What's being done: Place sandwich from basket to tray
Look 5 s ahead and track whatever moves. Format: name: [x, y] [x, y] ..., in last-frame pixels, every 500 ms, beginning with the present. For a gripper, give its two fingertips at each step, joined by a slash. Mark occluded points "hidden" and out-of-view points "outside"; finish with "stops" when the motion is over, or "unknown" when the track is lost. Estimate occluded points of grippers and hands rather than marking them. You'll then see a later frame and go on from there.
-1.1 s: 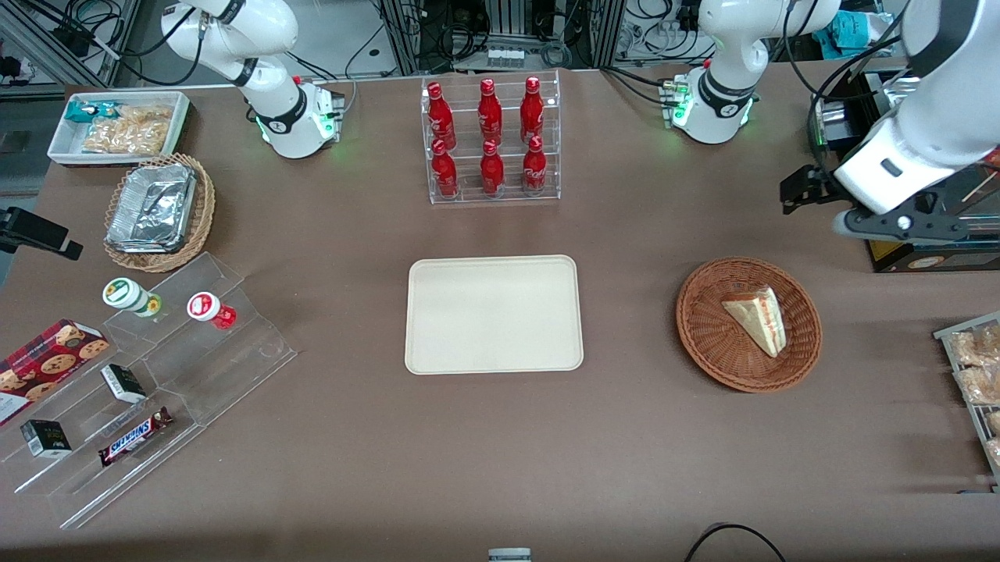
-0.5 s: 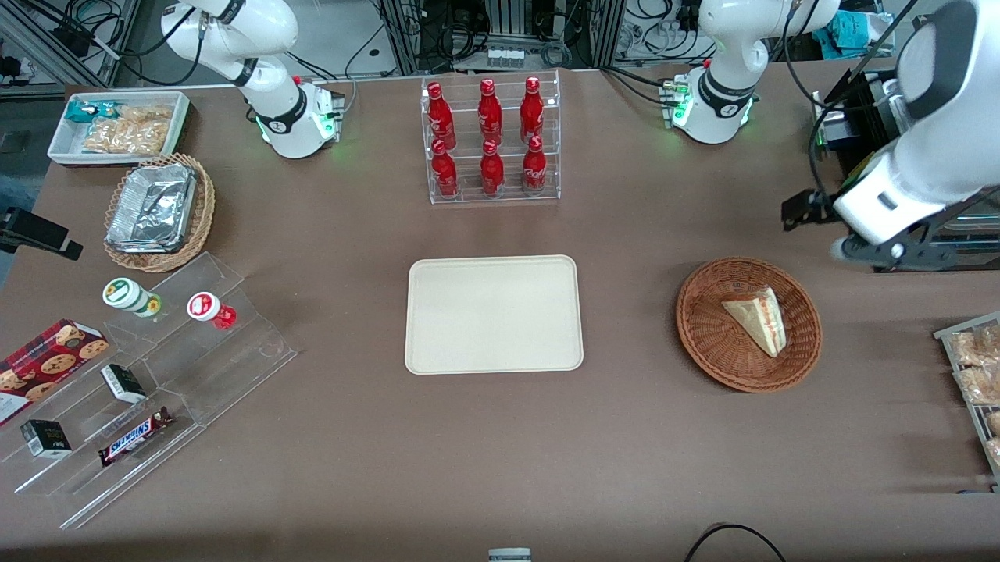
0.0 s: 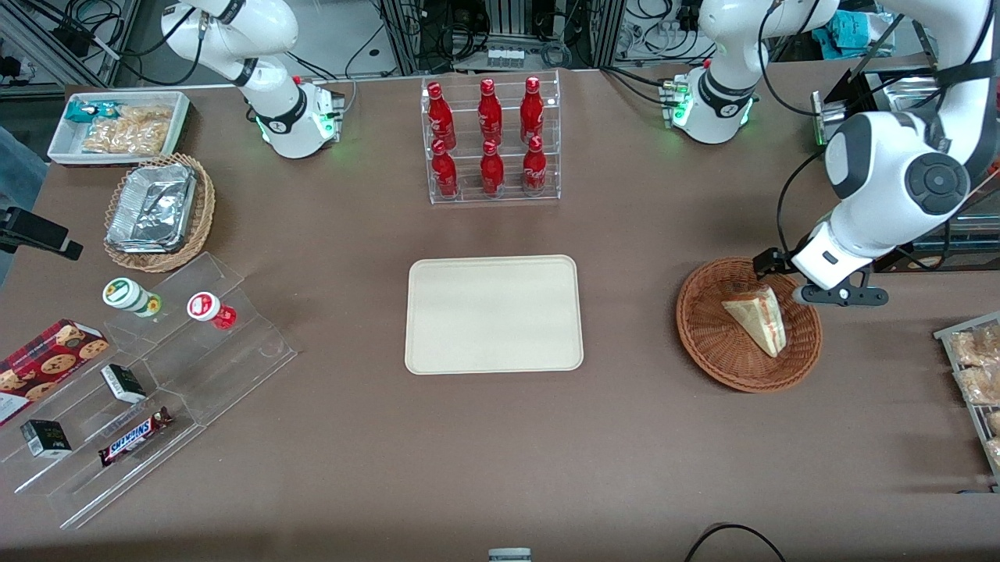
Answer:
triangular sandwich: [758, 318] [758, 318] [758, 318] [758, 318] [724, 309] [636, 322] [546, 321] [502, 319] stops
gripper: [760, 276]/[808, 278] [767, 301]/[802, 279] [756, 319]/[779, 289] [750, 317]/[761, 303] [730, 291]/[737, 288] [636, 295]/[643, 295] [542, 300]/[549, 299] [497, 302]/[504, 301] [484, 307]/[507, 303] [502, 287]/[548, 275] [584, 296]/[631, 282]

